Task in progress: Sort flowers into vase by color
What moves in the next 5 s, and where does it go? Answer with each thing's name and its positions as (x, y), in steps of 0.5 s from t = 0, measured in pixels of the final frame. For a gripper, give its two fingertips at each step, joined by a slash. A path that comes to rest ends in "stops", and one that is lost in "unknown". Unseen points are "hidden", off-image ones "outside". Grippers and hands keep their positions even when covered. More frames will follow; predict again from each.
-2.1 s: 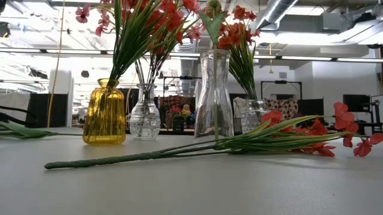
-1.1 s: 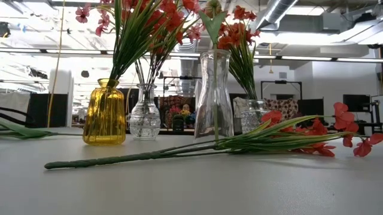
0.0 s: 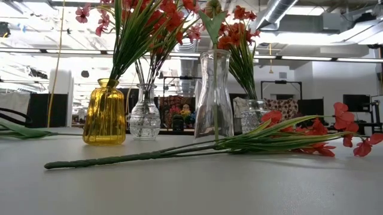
red flower bunch: hidden hidden hidden hidden hidden hidden hidden (256, 29) (255, 35) (247, 50) (245, 55)
robot's right gripper: outside outside outside outside outside (258, 3)/(258, 5) (254, 35)/(254, 36) (254, 38)/(255, 39) (255, 43)/(255, 44) (247, 70)/(248, 70) (247, 77)/(247, 77)

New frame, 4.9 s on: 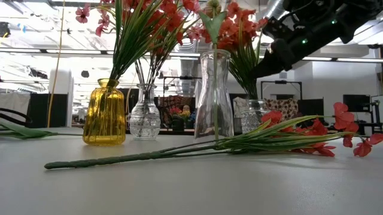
purple tulip: (25, 132) (25, 132) (25, 132) (25, 132) (25, 132) (25, 132) (25, 132) (25, 132) (25, 132) (25, 132) (24, 124)
robot's left gripper: outside outside outside outside outside (48, 60)/(51, 57) (49, 93)/(53, 97) (57, 115)/(60, 119) (54, 127)/(58, 131) (50, 133)/(53, 135) (49, 131)/(49, 131)
robot's right gripper: (247, 77)/(247, 77) (248, 73)/(249, 74) (255, 64)/(257, 66) (269, 56)/(268, 60) (274, 48)/(270, 54) (272, 44)/(268, 50) stops

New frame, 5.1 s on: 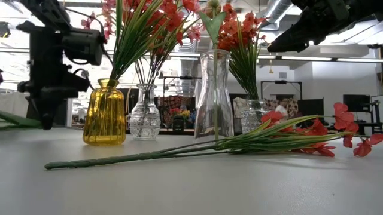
purple tulip: (24, 122) (26, 96) (27, 79) hidden hidden hidden (98, 23) (101, 23) (105, 23) (106, 26) (118, 22)
robot's left gripper: (50, 126)/(50, 127) (42, 99)/(42, 99) outside outside outside outside outside outside outside outside outside
robot's right gripper: (272, 44)/(268, 50) (272, 44)/(268, 50) (272, 44)/(268, 50) (266, 15)/(259, 24) outside outside outside outside outside outside outside

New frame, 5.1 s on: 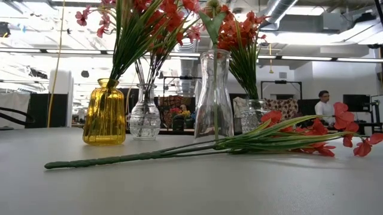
purple tulip: (121, 21) hidden hidden hidden (213, 23) (212, 36) (211, 40) (207, 41) (200, 39) stops
robot's left gripper: outside outside outside outside outside outside outside outside outside (4, 14)/outside outside
robot's right gripper: outside outside outside outside outside outside outside outside/(206, 11) outside outside outside/(239, 3)

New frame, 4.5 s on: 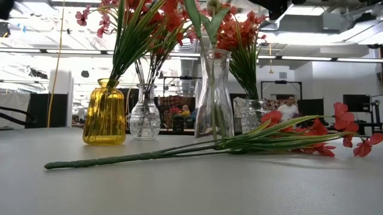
pink tulip: hidden hidden hidden hidden hidden hidden hidden hidden hidden (35, 127) (72, 21)
robot's left gripper: (4, 14)/outside outside outside outside outside outside outside outside outside outside (6, 56)/(6, 56)
robot's right gripper: outside outside/(239, 3) stops

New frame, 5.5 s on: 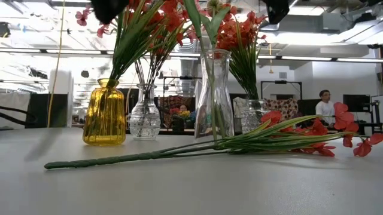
pink tulip: hidden (212, 23) (225, 25) (218, 24) (217, 28) (226, 33) (233, 37) stops
robot's left gripper: (176, 6)/(176, 6) outside outside outside outside outside outside outside outside (218, 88)/(232, 82) (212, 136)/(226, 137)

